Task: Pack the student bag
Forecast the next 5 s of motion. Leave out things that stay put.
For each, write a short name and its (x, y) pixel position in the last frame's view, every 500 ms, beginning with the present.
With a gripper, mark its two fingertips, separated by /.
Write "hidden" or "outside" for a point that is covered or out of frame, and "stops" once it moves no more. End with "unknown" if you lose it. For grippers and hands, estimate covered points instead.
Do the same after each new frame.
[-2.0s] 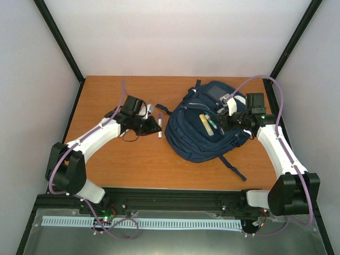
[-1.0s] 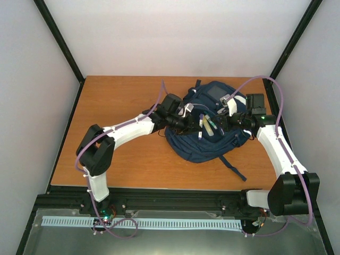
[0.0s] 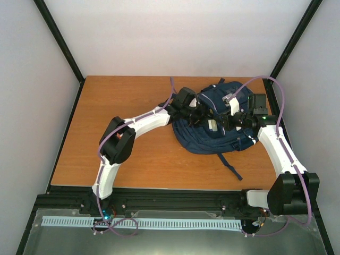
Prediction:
white marker with red cap: (129, 130) hidden hidden (129, 130) (129, 130) (140, 137) (146, 139) (169, 121) (190, 121) (205, 121) (205, 120)
left gripper: (209, 120)/(210, 117) (184, 130)/(184, 121) (160, 137)/(160, 124) (151, 131)/(151, 119) (146, 126)/(145, 115) (139, 136)/(143, 135) (144, 140)/(148, 139) (170, 124)/(170, 121) (191, 123)/(192, 121) (206, 121)/(207, 118) (208, 119)/(210, 114)

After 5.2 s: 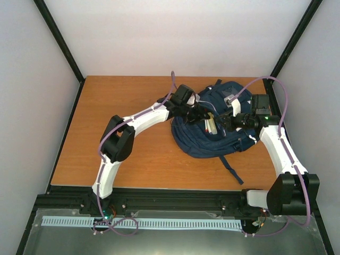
navy blue backpack: (213, 120) (211, 122) (210, 123) (209, 124) (208, 125) (202, 133) (199, 136) (197, 138) (194, 140) (192, 142) (191, 142)
white marker with purple cap: (208, 122) (206, 124) (205, 126) (204, 128) (202, 130) hidden hidden hidden hidden hidden hidden
white marker with red cap: (206, 120) (204, 122) (202, 123) (201, 126) (198, 130) hidden hidden hidden hidden hidden hidden
yellow highlighter: (212, 123) (211, 125) (209, 127) (208, 129) (206, 131) hidden hidden hidden hidden hidden hidden
left gripper: (209, 118)/(212, 112) (192, 117)/(194, 112) (174, 115)/(175, 113) (179, 117)/(180, 115) (176, 123)/(177, 121) (171, 143)/(171, 140) (168, 150)/(168, 147) (164, 152)/(164, 149) (161, 154)/(160, 151) (159, 155)/(159, 152) (158, 157)/(158, 153)
right gripper: (215, 120)/(216, 117) (214, 121)/(215, 119) (214, 122)/(214, 120) (211, 125)/(211, 122) (206, 129)/(207, 127) (205, 130)/(205, 127) (193, 133)/(193, 130) (177, 137)/(178, 136) (161, 142)/(164, 142) (159, 145)/(161, 146) (158, 152)/(160, 153)

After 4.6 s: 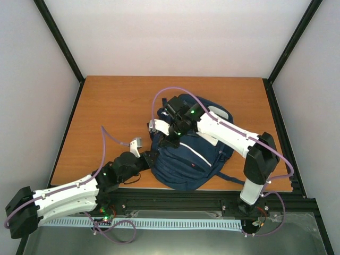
navy blue backpack: (191, 142) (191, 142) (191, 142) (191, 142) (192, 141) (198, 135) stops
left gripper: (159, 155)/(158, 152) (158, 157)/(157, 154) (142, 157)/(145, 143) (155, 141)/(157, 133) (171, 133)/(170, 130) (186, 157)/(187, 154) (188, 155)/(190, 151) (185, 135)/(190, 124) (192, 153)/(193, 148) (207, 160)/(209, 156) (209, 161)/(210, 158)
right gripper: (159, 146)/(161, 147) (158, 154)/(160, 156) (184, 155)/(187, 156) (205, 149)/(205, 149) (220, 139)/(219, 136) (215, 109)/(213, 106) (225, 111)/(220, 107) (226, 147)/(222, 143) (228, 165)/(226, 162) (225, 165)/(224, 163) (225, 165)/(223, 163)

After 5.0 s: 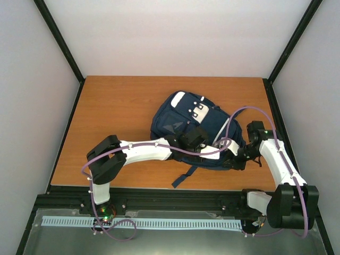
navy blue backpack: (197, 132) (197, 131) (197, 131) (197, 131) (196, 134) (191, 138) (184, 141) (184, 141) (183, 142) (182, 143) (180, 141)
left gripper: (209, 161)/(210, 158) (209, 158)/(210, 155) (209, 158)/(210, 155) (206, 159)/(207, 156) (198, 162)/(199, 159) (192, 166)/(193, 163) (194, 168)/(195, 165) (202, 168)/(203, 165) (198, 170)/(199, 166) (193, 172)/(194, 169) (191, 171)/(192, 168)
right gripper: (225, 165)/(223, 163) (224, 158)/(223, 156) (223, 157)/(221, 155) (228, 154)/(227, 152) (236, 149)/(235, 147) (229, 149)/(228, 147) (217, 154)/(216, 152) (218, 154)/(217, 152) (223, 153)/(221, 151) (223, 147)/(222, 145) (221, 142)/(220, 140)

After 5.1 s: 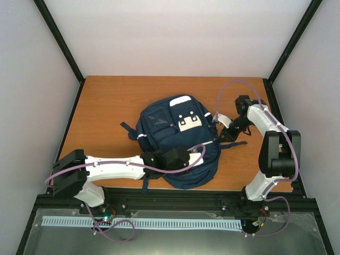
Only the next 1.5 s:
left gripper: (190, 171)/(191, 168) (190, 171)/(191, 167) (160, 144)/(163, 133) (139, 131)/(141, 117)
right gripper: (220, 141)/(219, 139) (227, 132)/(221, 129) (230, 124)/(222, 112) (226, 131)/(220, 117)

